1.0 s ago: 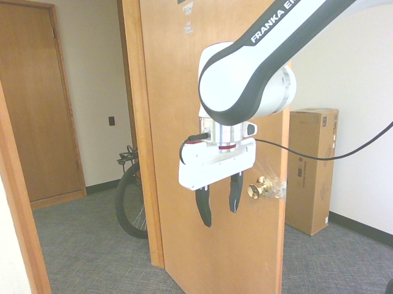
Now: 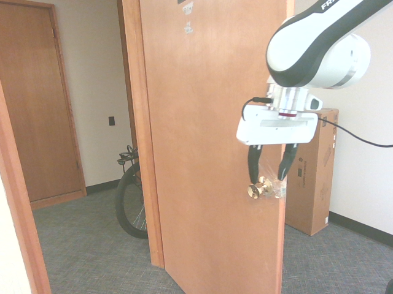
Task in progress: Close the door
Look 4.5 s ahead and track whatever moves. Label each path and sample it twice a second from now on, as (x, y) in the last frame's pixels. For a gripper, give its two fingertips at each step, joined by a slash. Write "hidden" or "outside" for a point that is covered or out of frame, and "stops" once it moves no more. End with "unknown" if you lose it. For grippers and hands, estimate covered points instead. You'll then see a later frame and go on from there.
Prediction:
wooden door with brass knob: (219, 143) (219, 143) (219, 143) (219, 143) (219, 143) (210, 143) (153, 144) (108, 147) (96, 148) (93, 148)
white gripper with black fingers: (254, 184)/(281, 180) (296, 171)/(322, 171) (317, 158)/(341, 161) (319, 149)/(341, 154) (289, 152)/(309, 157) (264, 156)/(282, 162) (170, 155)/(194, 158) (81, 158)/(112, 159) (44, 160)/(80, 159) (30, 160)/(68, 158)

